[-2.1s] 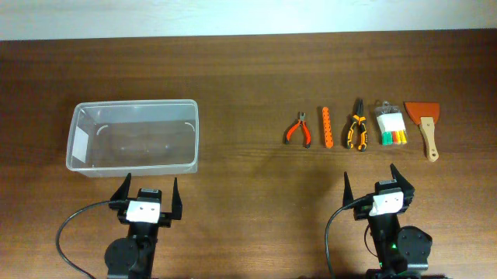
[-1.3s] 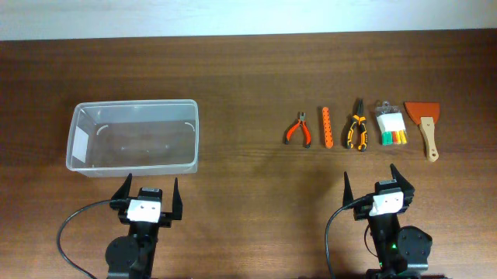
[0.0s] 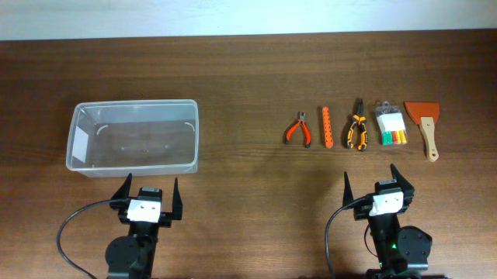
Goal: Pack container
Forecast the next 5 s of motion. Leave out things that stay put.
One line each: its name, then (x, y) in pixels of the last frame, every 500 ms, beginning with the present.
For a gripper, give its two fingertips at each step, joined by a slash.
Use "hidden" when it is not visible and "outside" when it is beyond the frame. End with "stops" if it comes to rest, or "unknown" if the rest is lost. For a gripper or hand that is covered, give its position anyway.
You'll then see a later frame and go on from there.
robot's left gripper: (131, 176)/(174, 179) (131, 176)/(174, 179) (132, 175)/(175, 179) (137, 172)/(180, 176) (94, 165)/(146, 160) (21, 123)/(82, 110) (26, 149)/(79, 135) (62, 146)/(107, 136) (77, 158)/(120, 147) (116, 142)/(153, 139) (182, 132)/(205, 138)
robot's right gripper: (347, 173)/(389, 166) (347, 173)/(389, 166) (345, 174)/(387, 165) (329, 181)/(364, 167) (336, 173)/(374, 160) (338, 101)/(374, 95) (252, 127)/(283, 120) (210, 137)/(241, 123) (192, 132)/(220, 124) (203, 130)/(231, 129) (280, 103)/(308, 109)

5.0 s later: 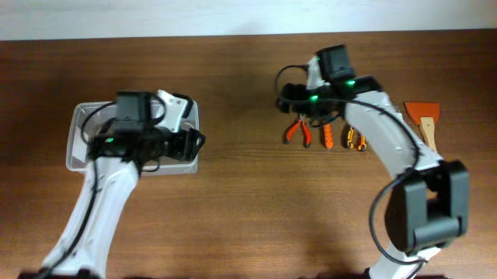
clear plastic container: (134, 137) (134, 137) (160, 133) (178, 130) (178, 130) (178, 130) (185, 132) (193, 135) (227, 139) (231, 139) (225, 140)
robot's left gripper: (182, 132)/(205, 138) (185, 137)/(206, 139) (221, 138)/(227, 139) (227, 141)/(255, 147) (182, 118)/(221, 122) (40, 152)/(88, 132) (14, 168)/(62, 142) stops
robot's right gripper: (280, 103)/(308, 109) (318, 95)/(346, 107) (320, 95)/(349, 106) (318, 105)/(346, 116) (265, 121)/(293, 120) (239, 131)/(268, 130) (229, 140)/(254, 138) (253, 149)/(274, 146) (285, 140)/(305, 135) (280, 146)/(300, 143) (266, 155)/(284, 155)

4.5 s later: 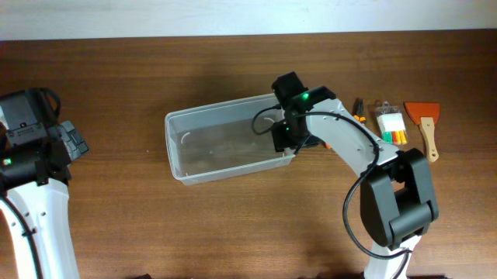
clear plastic container: (231, 139) (225, 140) (218, 141) stops
robot's right gripper: (280, 146)/(300, 143) (266, 155)/(284, 155) (261, 157)/(277, 160) (256, 146)/(282, 150) (322, 65)/(358, 68) (454, 83)/(495, 98) (454, 110)/(486, 122) (418, 112)/(450, 116) (413, 118)/(443, 119) (411, 130)/(437, 133) (414, 128)/(433, 129)

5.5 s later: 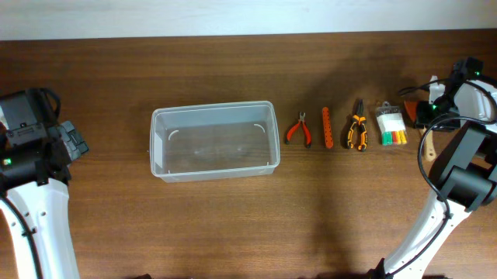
orange scraper with wooden handle: (423, 126) (423, 126) (423, 126) (427, 91) (352, 63) (277, 85) (232, 117) (224, 133) (219, 145) stops
robot's right gripper: (415, 127)/(431, 129) (417, 127)/(428, 128) (418, 126)/(427, 128) (427, 100)/(437, 101) (347, 56)/(357, 55) (254, 87)/(261, 80) (230, 132)/(230, 123) (217, 143)/(216, 132) (223, 134)/(227, 98) (354, 50)/(393, 38) (404, 89)/(438, 92)

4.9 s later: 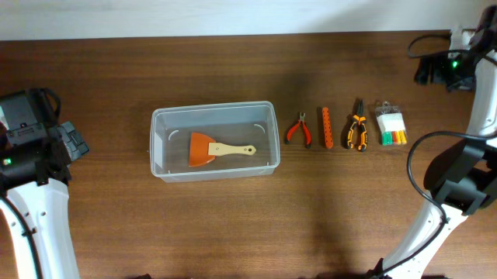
clear pack of multicoloured tools: (391, 125) (392, 125) (392, 125) (393, 115) (367, 82) (262, 123) (242, 138) (242, 133) stops
robot's right gripper: (414, 79)/(451, 83) (379, 115)/(410, 115) (377, 123)/(398, 124) (385, 119)/(404, 121) (331, 59)/(352, 53) (236, 131)/(243, 112) (238, 150)/(235, 131) (239, 149)/(238, 115) (279, 79)/(309, 55) (359, 92)/(392, 102) (354, 120)/(382, 126)

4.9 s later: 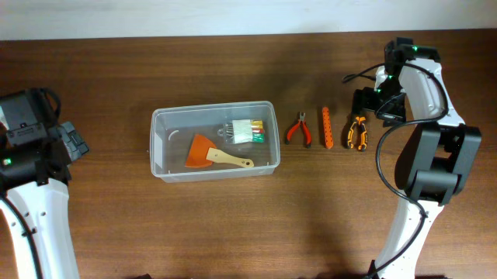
orange and black long-nose pliers: (357, 127) (357, 127) (358, 127) (360, 126) (357, 100) (286, 92) (218, 120) (201, 138) (197, 150) stops
robot's right gripper: (352, 118)/(381, 125) (357, 133)/(378, 137) (359, 140)/(372, 142) (365, 140)/(366, 140) (367, 124)/(369, 125) (286, 89)/(287, 87) (226, 114)/(226, 112) (204, 137)/(203, 120) (249, 98)/(262, 78) (340, 101)/(361, 104) (323, 114)/(341, 115)

